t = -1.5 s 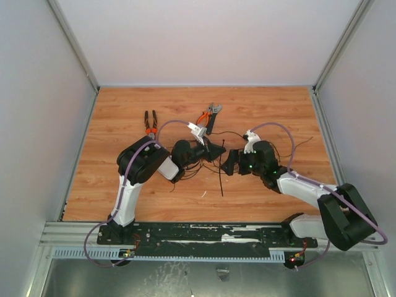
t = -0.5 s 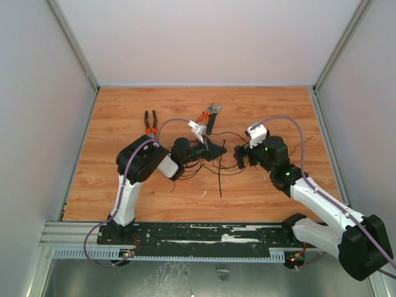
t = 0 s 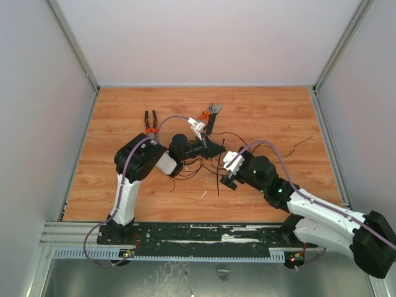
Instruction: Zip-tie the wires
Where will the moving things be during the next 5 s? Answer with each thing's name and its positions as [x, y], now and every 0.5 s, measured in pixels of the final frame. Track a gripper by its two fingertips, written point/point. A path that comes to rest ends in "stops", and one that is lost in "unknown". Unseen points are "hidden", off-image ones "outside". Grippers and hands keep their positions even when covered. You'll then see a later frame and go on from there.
right gripper: [220, 181]/[235, 190] [216, 185]/[230, 176] [211, 189]/[226, 163] [211, 183]/[226, 154] [212, 175]/[228, 147] [213, 177]/[226, 148] [214, 179]/[222, 154] [213, 171]/[220, 156] [212, 167]/[217, 160] [210, 167]/[215, 167] [212, 178]/[215, 178]

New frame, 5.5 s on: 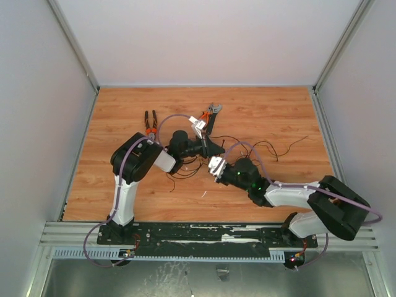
black zip tie: [218, 161] [217, 157] [215, 153] [214, 155] [212, 156] stops
bundle of thin dark wires: [225, 160] [223, 160] [220, 161] [218, 162] [217, 162] stops
left gripper: [225, 150]/[225, 152] [222, 145]/[222, 147] [219, 141]/[219, 143] [217, 142]/[217, 144] [214, 144]/[214, 145] [212, 145]/[212, 147] stops
right gripper: [216, 181]/[218, 183] [215, 173]/[216, 174] [214, 165]/[214, 166] [213, 164]/[214, 166] [212, 165]/[213, 167] [212, 166]/[213, 168] [213, 167]/[213, 169] [212, 168]/[213, 170] stops

